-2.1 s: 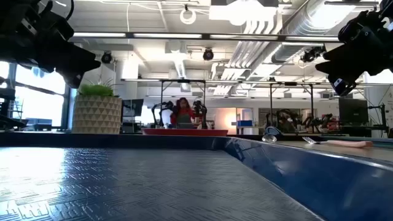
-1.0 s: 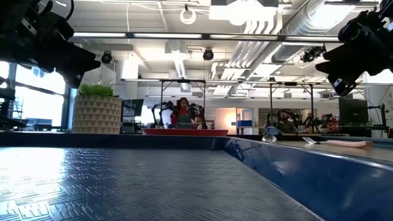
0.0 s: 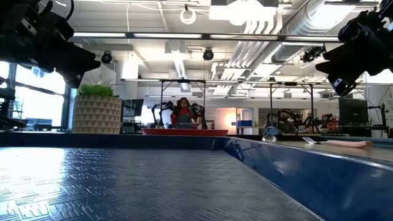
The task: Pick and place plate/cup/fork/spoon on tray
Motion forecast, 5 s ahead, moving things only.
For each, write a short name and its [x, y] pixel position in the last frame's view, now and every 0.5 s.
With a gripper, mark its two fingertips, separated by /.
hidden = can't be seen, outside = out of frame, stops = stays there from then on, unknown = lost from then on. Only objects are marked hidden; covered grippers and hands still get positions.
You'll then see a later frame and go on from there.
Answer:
robot's right gripper: [323, 60]/[316, 68] [323, 60]/[316, 68] [323, 60]/[316, 68] [323, 60]/[316, 68] [318, 46]/[314, 58] [313, 34]/[310, 46] outside/[315, 1] outside [355, 16]/[358, 28] outside outside

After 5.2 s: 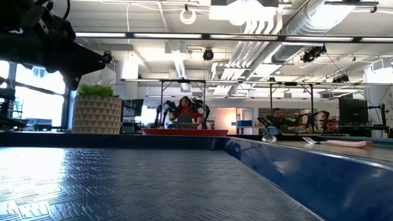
green faceted cup: hidden hidden hidden hidden hidden hidden [311, 43] [223, 9] [223, 25] [219, 51] [213, 70]
robot's right gripper: outside outside outside outside outside outside [314, 32]/[314, 33] outside [245, 24]/[245, 24] [237, 50]/[237, 50] [226, 70]/[226, 70]

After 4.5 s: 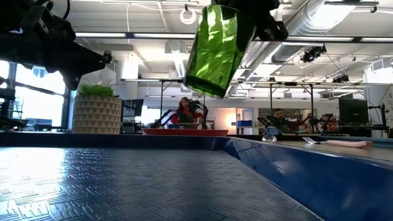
green faceted cup: [219, 51] [213, 70] [208, 88] [204, 98] [203, 100] [202, 100] [201, 102] [201, 104] stops
robot's right gripper: [237, 50]/[237, 50] [226, 70]/[226, 70] [225, 86]/[225, 86] [226, 92]/[226, 92] [226, 92]/[226, 92] [225, 92]/[225, 92] [221, 91]/[226, 94] [217, 88]/[223, 91] [210, 66]/[216, 71] [201, 13]/[207, 18] [248, 4]/[254, 7]

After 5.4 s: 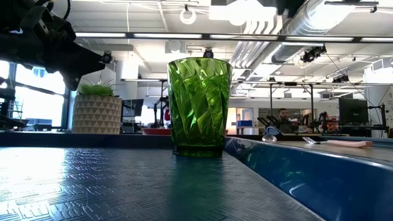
green faceted cup: [199, 105] [199, 105] [199, 105] [199, 105] [199, 105] [199, 105] [200, 105] [207, 105] [234, 106] [274, 107] [299, 107]
dark blue tray: [184, 178] [184, 178] [184, 178] [184, 178] [184, 178] [184, 178] [185, 178] [187, 178] [191, 178] [195, 178] [197, 178]
robot's right gripper: [282, 17]/[290, 20] [340, 31]/[351, 33] [326, 47]/[339, 52] [274, 73]/[301, 86] [249, 115]/[279, 127] [257, 150]/[293, 163] [269, 155]/[286, 162] [282, 158]/[291, 161] [324, 164]/[333, 167] outside outside

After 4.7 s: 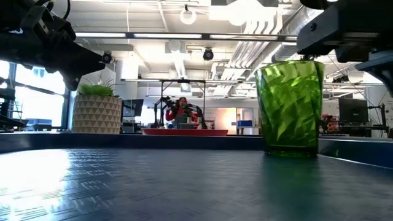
green faceted cup: [290, 107] [305, 107] [320, 107] [329, 107] stops
robot's left gripper: [104, 65]/[102, 59] [104, 65]/[102, 59] [104, 65]/[102, 59] [104, 66]/[102, 59] [104, 66]/[102, 59] [104, 66]/[102, 59] [106, 42]/[103, 34] [110, 12]/[107, 5] [136, 26]/[135, 23] [151, 47]/[151, 46] [162, 42]/[164, 41]
robot's right gripper: outside outside outside outside outside outside [372, 7]/[387, 10] outside outside outside outside/[270, 0]

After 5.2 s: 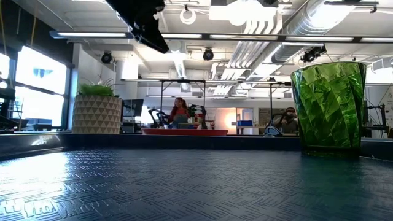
red plate: [185, 133] [185, 133] [185, 133] [185, 133] [185, 133] [185, 133] [188, 128] [193, 108] [200, 85] [197, 69] [186, 61]
robot's left gripper: [166, 52]/[168, 51] [174, 87]/[171, 88] [177, 115]/[174, 116] [179, 130]/[176, 133] [180, 133]/[179, 135] [180, 133]/[180, 134] [184, 123]/[184, 123] [188, 99]/[188, 99] [178, 73]/[178, 73] [135, 64]/[135, 64] [59, 41]/[59, 41]
robot's right gripper: [266, 3]/[269, 5] [263, 11]/[266, 12] [263, 13]/[266, 14] [262, 12]/[265, 13] stops

